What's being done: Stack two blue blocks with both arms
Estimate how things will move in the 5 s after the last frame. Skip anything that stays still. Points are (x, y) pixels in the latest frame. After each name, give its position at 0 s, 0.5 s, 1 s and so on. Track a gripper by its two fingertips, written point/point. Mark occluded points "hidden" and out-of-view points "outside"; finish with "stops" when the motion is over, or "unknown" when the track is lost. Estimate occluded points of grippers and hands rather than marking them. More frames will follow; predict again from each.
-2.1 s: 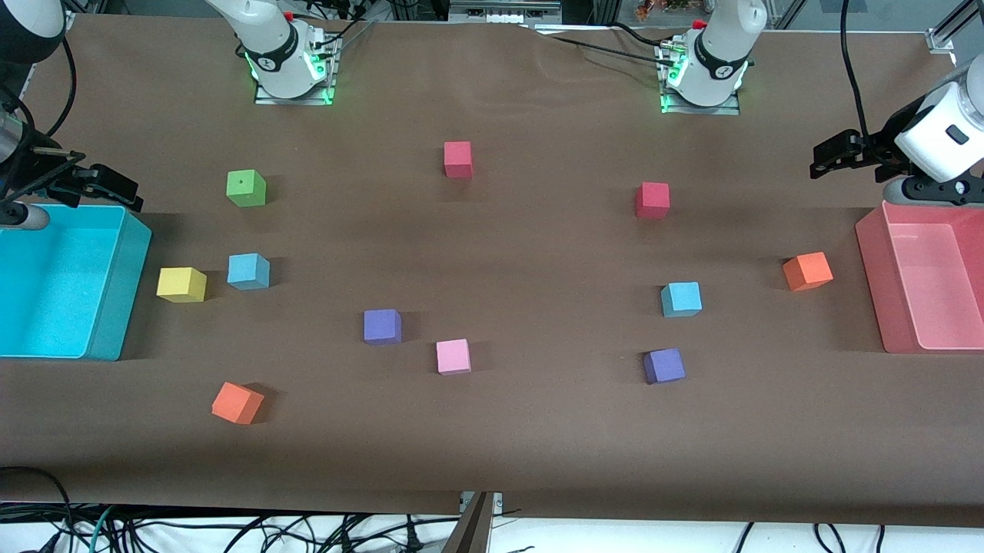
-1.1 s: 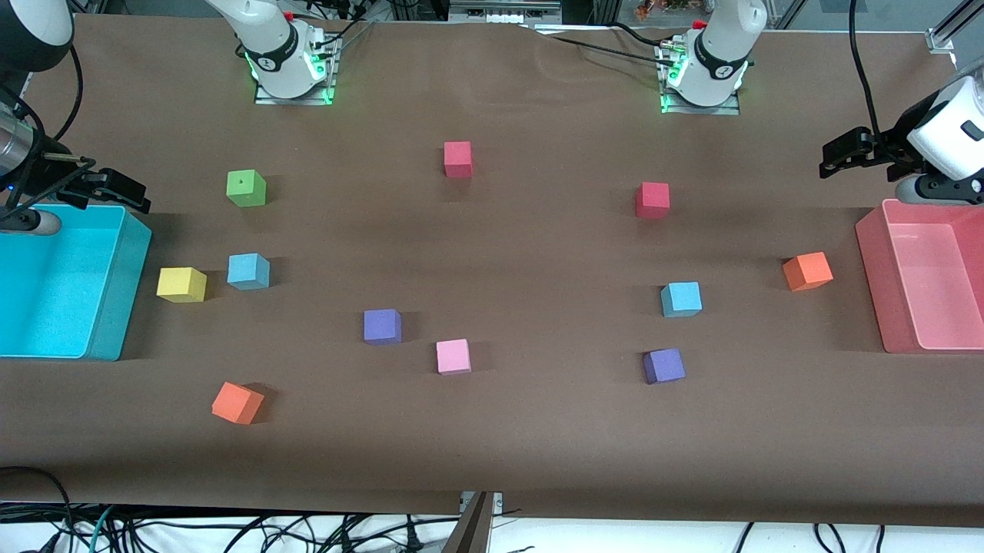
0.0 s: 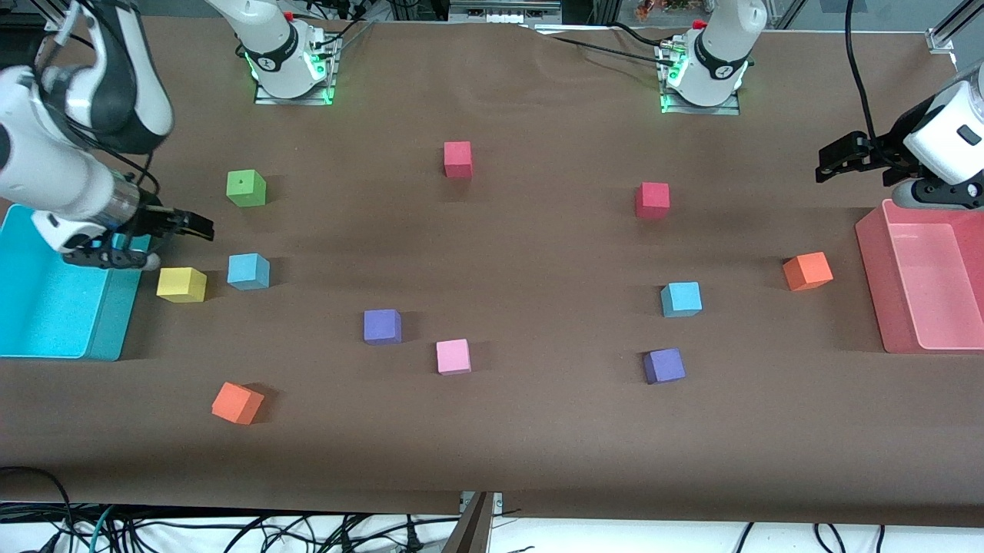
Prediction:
light blue block: (249, 270) (249, 270) (249, 270) (249, 270) (250, 266) (345, 243) (411, 243) (477, 244) stops
robot's left gripper: (820, 176)/(882, 178) (826, 179)/(888, 180) (825, 181)/(886, 182) (824, 181)/(884, 183) (825, 182)/(885, 183) (826, 182)/(886, 183) (812, 208)/(869, 208) (776, 222)/(831, 221) (687, 264)/(734, 257) (667, 285)/(708, 280) (662, 286)/(701, 282)
robot's right gripper: (162, 233)/(208, 236) (215, 262)/(255, 263) (227, 274)/(266, 273) (237, 277)/(262, 275) (234, 262)/(260, 261) (326, 240)/(354, 241) (427, 236)/(452, 238) (465, 245)/(489, 247) (459, 248)/(498, 249) (456, 242)/(499, 236) (434, 219)/(471, 198)

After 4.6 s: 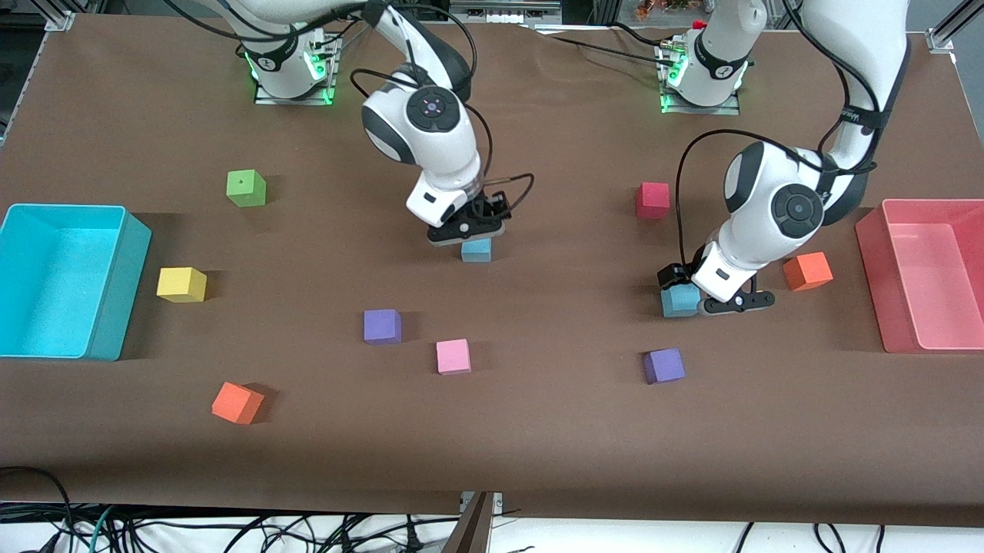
robot's left gripper: (665, 285)/(706, 280) (661, 286)/(701, 283) (660, 292)/(697, 289) (667, 291)/(691, 290) (646, 270)/(674, 268) (549, 257)/(576, 253) (479, 242)/(504, 236) (469, 238)/(493, 232) (462, 231)/(486, 226) stops
robot's right gripper: (452, 236)/(496, 229) (433, 222)/(469, 201) (426, 232)/(456, 205) (430, 231)/(455, 201) (439, 235)/(461, 204) (447, 241)/(466, 209) stops

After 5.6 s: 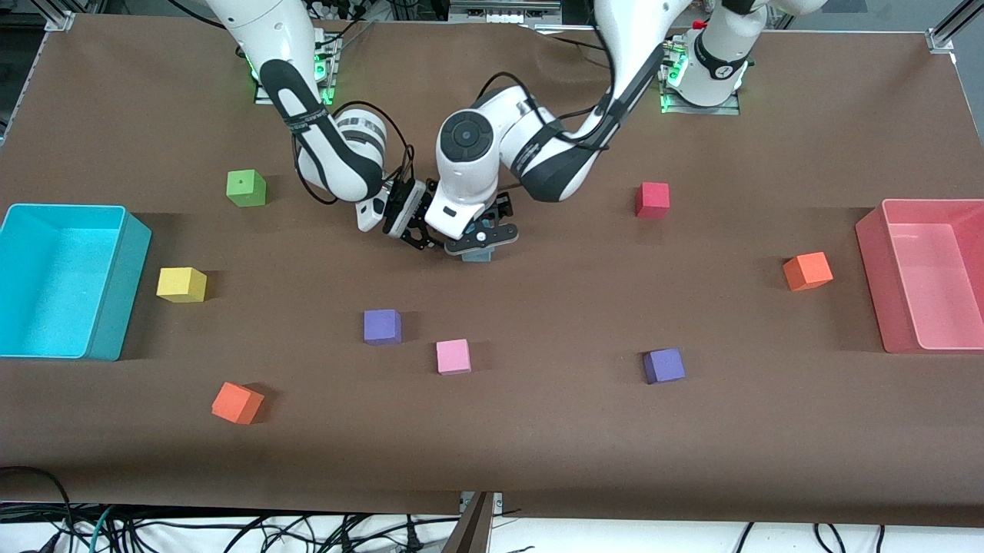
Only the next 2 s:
robot's left gripper: (450, 230)/(492, 220) (506, 227)/(553, 211) (656, 222)/(710, 206) (791, 207)/(850, 201) (815, 186)/(875, 180)
robot's right gripper: (446, 244)/(464, 210) (434, 240)/(448, 204) (402, 224)/(412, 186) (344, 208)/(355, 170) (234, 211)/(271, 183)

